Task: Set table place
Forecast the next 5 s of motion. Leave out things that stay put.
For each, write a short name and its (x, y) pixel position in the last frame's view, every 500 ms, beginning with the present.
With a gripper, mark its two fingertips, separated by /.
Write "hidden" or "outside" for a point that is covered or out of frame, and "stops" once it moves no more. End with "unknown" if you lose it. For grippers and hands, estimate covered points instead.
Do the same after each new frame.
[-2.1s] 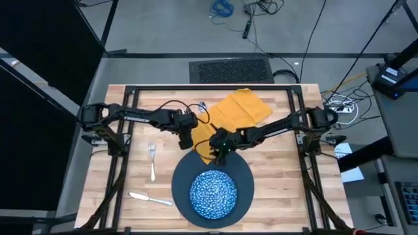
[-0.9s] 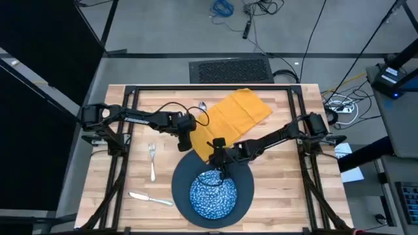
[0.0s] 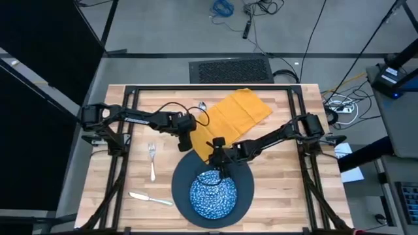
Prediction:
left gripper: (191, 134)/(191, 132) (191, 134)/(191, 132) (191, 134)/(191, 132) (192, 137)/(192, 133) (193, 140)/(194, 136) (194, 141)/(196, 138) (196, 139)/(197, 136) (198, 132)/(199, 130) (194, 131)/(194, 129) (196, 124)/(196, 122) (206, 118)/(205, 116)
right gripper: (208, 164)/(209, 157) (208, 164)/(209, 157) (207, 162)/(208, 158) (209, 159)/(210, 156) (211, 158)/(212, 155) (212, 158)/(212, 155) (212, 156)/(213, 154) (216, 148)/(217, 146) (217, 150)/(217, 147) (225, 146)/(225, 143) (233, 139)/(234, 136)

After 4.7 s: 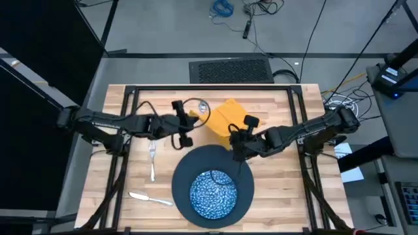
left gripper: (198, 119)/(198, 117) (211, 117)/(210, 115) (217, 112)/(216, 110) (221, 108)/(220, 106) (225, 105)/(224, 103) (225, 101)/(222, 95) (219, 116)/(216, 110) (219, 126)/(217, 120) (220, 129)/(219, 124) stops
right gripper: (231, 142)/(231, 139) (235, 136)/(236, 134) (237, 134)/(238, 131) (238, 132)/(239, 130) (239, 132)/(240, 129) (244, 132)/(246, 128) (241, 141)/(243, 135) (240, 138)/(243, 132) (240, 132)/(243, 126) (240, 127)/(244, 121) (242, 126)/(246, 121)

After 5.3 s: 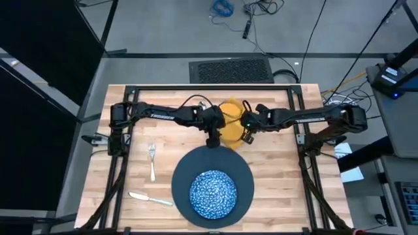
left gripper: (220, 129)/(219, 125) (214, 134)/(216, 124) (212, 137)/(215, 121) stops
right gripper: (244, 126)/(247, 121) (238, 139)/(242, 131) (233, 144)/(237, 135) (231, 147)/(234, 138) (231, 148)/(234, 139) (231, 148)/(234, 139) (232, 147)/(235, 138) (231, 148)/(234, 138) (227, 152)/(229, 141) (227, 153)/(227, 143) (227, 151)/(227, 144)

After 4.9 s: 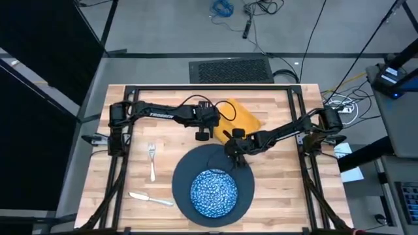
yellow cloth napkin: (236, 124) (236, 123) (234, 124) (232, 130) (229, 142) (231, 137) (233, 129) (237, 127) (238, 129) stops
left gripper: (212, 138)/(214, 121) (212, 138)/(214, 122) (215, 131)/(216, 122) (214, 126)/(214, 123) (207, 128)/(206, 126) (211, 129)/(211, 126) (219, 117)/(218, 114) (220, 113)/(219, 111) (220, 119)/(219, 117) (220, 126)/(219, 124) (220, 129)/(220, 126)
right gripper: (227, 151)/(227, 144) (227, 148)/(227, 145) (226, 144)/(226, 141) (229, 140)/(230, 137) (240, 135)/(241, 133) (244, 129)/(245, 126) (247, 115)/(248, 112) (252, 110)/(254, 108) (253, 117)/(255, 115) (255, 125)/(256, 122) (254, 127)/(255, 125)

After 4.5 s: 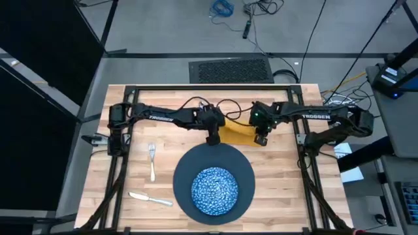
left gripper: (220, 127)/(219, 124) (220, 129)/(220, 126) (221, 132)/(220, 129) (221, 138)/(221, 134) (221, 139)/(221, 136) (221, 141)/(221, 138) (222, 142)/(221, 139) (222, 142)/(221, 139) (222, 143)/(221, 140) (223, 144)/(222, 141) (223, 147)/(223, 143)
right gripper: (255, 125)/(256, 123) (254, 127)/(255, 125) (253, 129)/(254, 127) (252, 130)/(252, 127) (252, 135)/(253, 130) (252, 139)/(253, 133) (252, 139)/(253, 133) (253, 138)/(254, 132) (253, 138)/(255, 131) stops

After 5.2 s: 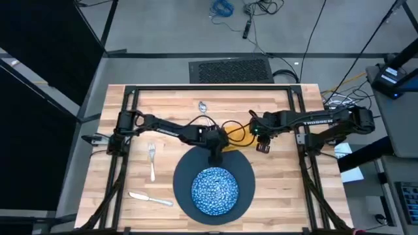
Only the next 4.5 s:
right gripper: (254, 136)/(256, 129) (254, 136)/(256, 129) (251, 138)/(252, 132) (247, 141)/(248, 135) (246, 142)/(247, 135) (246, 143)/(247, 134) (246, 141)/(247, 133) (246, 137)/(247, 131) (246, 130)/(247, 124) (246, 127)/(248, 122)

